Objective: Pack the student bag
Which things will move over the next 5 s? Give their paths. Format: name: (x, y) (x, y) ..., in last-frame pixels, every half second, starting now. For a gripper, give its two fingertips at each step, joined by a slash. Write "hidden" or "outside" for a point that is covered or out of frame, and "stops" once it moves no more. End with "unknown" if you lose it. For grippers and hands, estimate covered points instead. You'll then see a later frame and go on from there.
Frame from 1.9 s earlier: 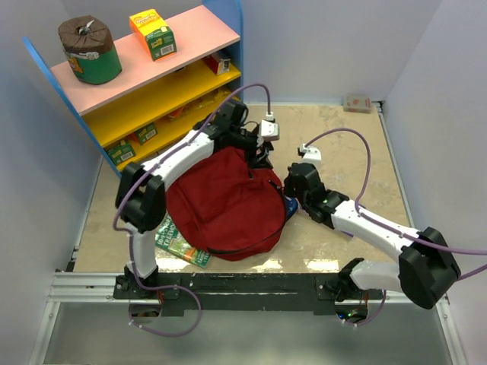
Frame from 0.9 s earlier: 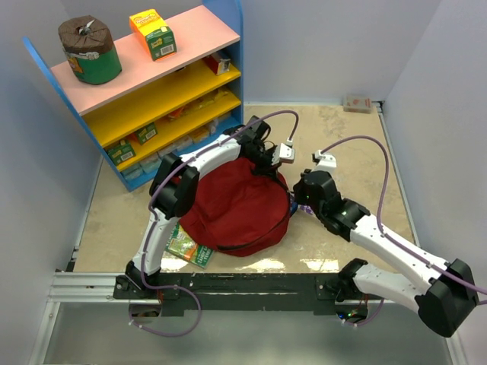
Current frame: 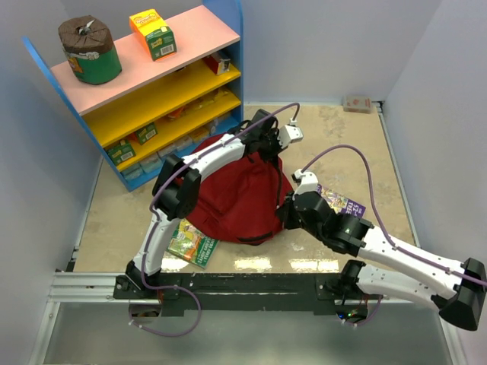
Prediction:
robot's left gripper: (275, 155)/(275, 155) (265, 155)/(270, 166) (262, 153)/(265, 171) (274, 202)/(271, 222) (280, 205)/(276, 226) (283, 199)/(280, 217) (285, 208)/(281, 222) (282, 209)/(282, 210) (273, 225)/(273, 225) (239, 239)/(239, 239) (217, 232)/(214, 241)
robot's right gripper: (276, 212)/(276, 212) (274, 211)/(288, 210) (294, 191)/(311, 195) (289, 180)/(304, 185) (287, 182)/(298, 186) (287, 190)/(292, 191) (289, 189)/(290, 190) (290, 189)/(290, 190) (290, 191)/(291, 191) (294, 185)/(294, 185) (293, 183)/(298, 184)

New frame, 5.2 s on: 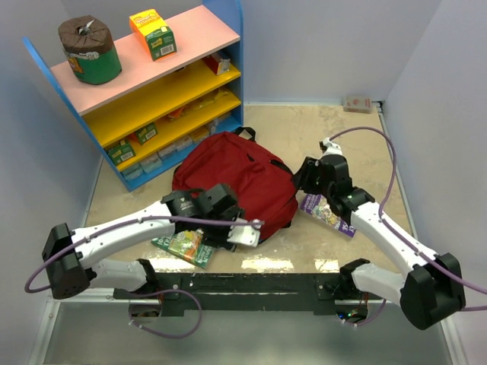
robot's left gripper: (227, 220)/(221, 241) (266, 189)/(270, 209) (270, 199)/(275, 214) (263, 188)/(273, 206) (268, 181)/(283, 198) (272, 188)/(286, 204) (276, 193)/(276, 194) (262, 152)/(262, 153) (255, 175)/(255, 175) (240, 179)/(240, 179) (240, 179)/(240, 180)
robot's right gripper: (292, 178)/(301, 180) (297, 189)/(306, 191) (294, 193)/(297, 194) (289, 184)/(290, 185) (281, 185)/(282, 185) (281, 181)/(281, 182) (285, 180)/(285, 180) (290, 195)/(290, 195) (290, 202)/(297, 203) (300, 184)/(318, 189) (303, 196)/(319, 199)

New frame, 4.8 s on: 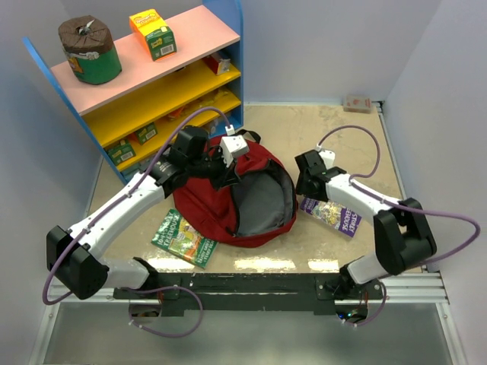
purple Treehouse book: (332, 210) (333, 209) (335, 208) (331, 208) (331, 208) (331, 208) (330, 202) (325, 189) (325, 189) (324, 189) (317, 182)
robot's right gripper: (303, 191)/(319, 195) (307, 194)/(316, 195) (310, 189)/(310, 189) (311, 141)/(312, 142) (322, 183)/(343, 200) (342, 191)/(357, 211) (337, 186)/(353, 202) (313, 141)/(330, 155) (330, 162)/(351, 177) (328, 189)/(349, 204) (319, 177)/(334, 190)

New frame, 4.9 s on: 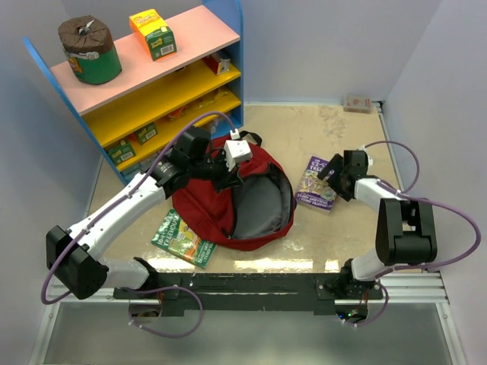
red backpack: (233, 195) (233, 195) (233, 195) (233, 195) (231, 195) (231, 195) (231, 192) (230, 184) (225, 176) (213, 168) (205, 171)
purple Treehouse book: (319, 183) (311, 170) (313, 154) (301, 166) (295, 205) (269, 205) (251, 201) (247, 193) (238, 185) (222, 180) (210, 188)
robot's left gripper: (243, 182)/(243, 182) (243, 182)/(243, 182) (243, 182)/(243, 182) (243, 180)/(243, 181) (247, 173)/(247, 173) (250, 174)/(251, 174) (257, 177)/(257, 178) (245, 152)/(245, 152) (220, 115)/(220, 116) (199, 102)/(200, 102) (172, 96)/(173, 96)
robot's right gripper: (319, 178)/(336, 192) (324, 183)/(324, 184) (329, 154)/(329, 154) (322, 154)/(322, 155) (311, 194)/(311, 194) (269, 194)/(269, 194) (259, 178)/(260, 179) (254, 158)/(277, 164) (289, 178)/(313, 187) (287, 186)/(312, 194) (255, 172)/(278, 174)

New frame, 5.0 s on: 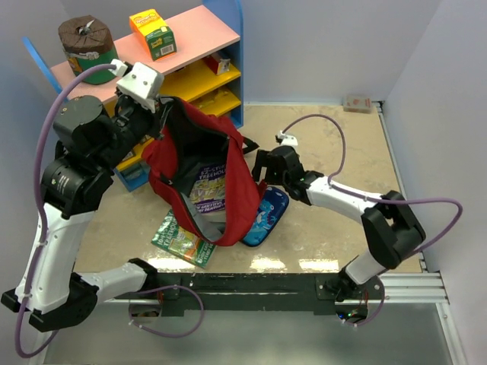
red backpack: (204, 171) (201, 178) (203, 195) (203, 203) (198, 192) (193, 169) (187, 172) (183, 174) (183, 175) (184, 178) (187, 187)
purple Treehouse book: (209, 189) (207, 194) (206, 206) (206, 212) (199, 205) (199, 187) (189, 189) (182, 190) (182, 191) (181, 193) (186, 199)
dark Tale of Two Cities book: hidden hidden hidden hidden (217, 181) hidden hidden (217, 181) (217, 181) (237, 178) (282, 172)
robot's left gripper: (170, 96)/(171, 96) (170, 101)/(171, 101) (190, 127)/(190, 127) (204, 144)/(205, 144) (172, 128)/(173, 129) (147, 86)/(149, 86) (142, 87)/(143, 88) (142, 89)/(143, 89) (147, 88)/(148, 89) (147, 91)/(148, 91) (163, 105)/(164, 105)
robot's right gripper: (253, 172)/(276, 174) (233, 176)/(254, 174) (242, 174)/(242, 174) (309, 164)/(309, 164) (274, 172)/(290, 174) (255, 171)/(269, 171) (226, 182)/(244, 178) (230, 190)/(246, 187) (236, 185)/(236, 185) (259, 180)/(259, 180) (312, 173)/(312, 173)

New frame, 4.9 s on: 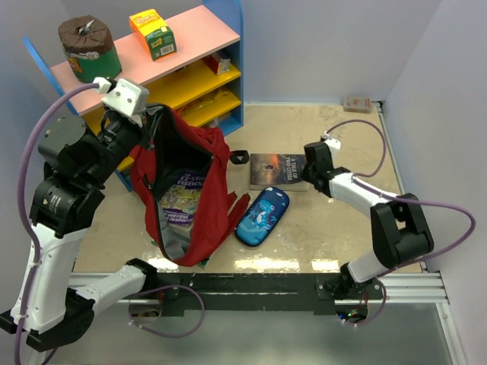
red backpack: (186, 186) (200, 196) (203, 199) stops
purple Treehouse book: (183, 198) (204, 206) (208, 208) stops
dark Tale of Two Cities book: (279, 172) (303, 172) (308, 173) (306, 169) (300, 163) (298, 162) (298, 162) (298, 162) (301, 163) (313, 164) (313, 166)
robot's left gripper: (161, 103)/(162, 104) (198, 133)/(198, 133) (202, 142)/(202, 143) (205, 147)/(206, 148) (205, 149)/(206, 149) (205, 150)/(206, 151) stops
robot's right gripper: (308, 173)/(309, 173) (329, 173)/(345, 182) (311, 183)/(327, 201) (311, 169)/(321, 190) (313, 176)/(315, 179) (318, 176)/(318, 176) (304, 155)/(316, 165) (252, 151)/(274, 154) (275, 167)/(290, 168) (297, 175)/(316, 178) (322, 175)/(340, 188)

